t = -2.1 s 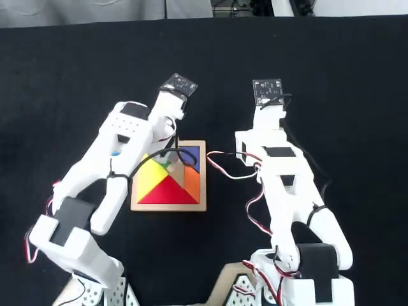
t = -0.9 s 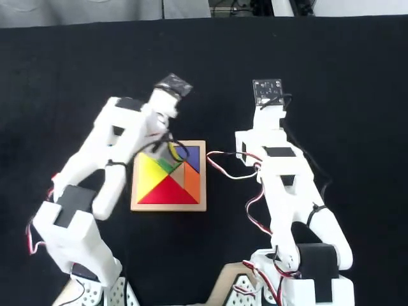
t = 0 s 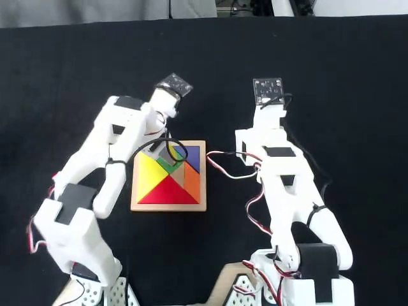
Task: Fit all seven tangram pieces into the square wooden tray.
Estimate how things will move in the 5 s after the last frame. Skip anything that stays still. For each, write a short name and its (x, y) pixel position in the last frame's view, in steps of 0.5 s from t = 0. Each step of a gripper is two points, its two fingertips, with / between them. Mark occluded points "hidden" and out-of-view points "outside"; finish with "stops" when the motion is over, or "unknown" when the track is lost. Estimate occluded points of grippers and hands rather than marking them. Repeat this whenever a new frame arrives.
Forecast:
small blue triangle: hidden (120, 149) (120, 149) (120, 149) (120, 149) (119, 149) (118, 150) (115, 150) hidden hidden (147, 145)
left gripper: (155, 152)/(173, 166) (111, 136)/(133, 143) (112, 139)/(133, 147) (113, 141)/(133, 151) (113, 144)/(133, 155) (114, 144)/(132, 154) (114, 144)/(132, 150) (113, 144)/(129, 153) (115, 149)/(129, 160) (123, 148)/(132, 161) (134, 145)/(137, 159)
right gripper: (260, 159)/(265, 159) (260, 159)/(265, 159) (260, 159)/(265, 159) (260, 159)/(265, 159) (260, 159)/(265, 159) (260, 159)/(265, 159) (260, 159)/(265, 159) (260, 159)/(265, 159) (260, 159)/(265, 159) (265, 159)/(270, 159) (270, 158)/(275, 158)

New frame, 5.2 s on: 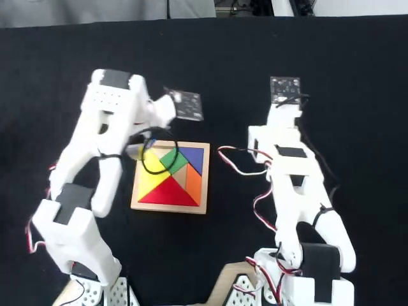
small blue triangle: (147, 145) (154, 150) (162, 155) (165, 156) (163, 152) stops
left gripper: (138, 144)/(138, 159) (146, 147)/(146, 162) (154, 150)/(154, 165) (158, 151)/(159, 167) (158, 147)/(160, 163) (135, 131)/(148, 142) (99, 109)/(130, 113) (51, 118)/(102, 118) (40, 150)/(93, 147) (55, 143)/(100, 140) (86, 144)/(120, 141)
right gripper: (272, 158)/(277, 158) (275, 158)/(280, 158) (278, 158)/(283, 158) (279, 157)/(284, 157) (279, 157)/(284, 157) (279, 158)/(284, 158) (279, 159)/(284, 159) (279, 141)/(284, 141) (281, 94)/(285, 94) (282, 106)/(286, 106) (272, 116)/(277, 116)

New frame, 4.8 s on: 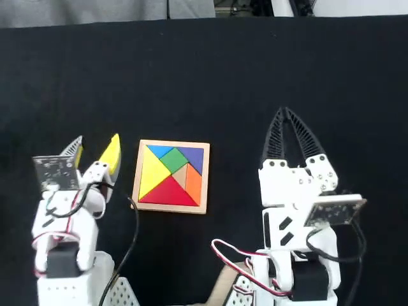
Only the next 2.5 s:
left gripper: (82, 136)/(117, 133) (92, 156)/(125, 154) (104, 200)/(132, 201) stops
right gripper: (282, 107)/(286, 107) (258, 129)/(263, 129) (251, 191)/(256, 191) (266, 208)/(271, 208) stops

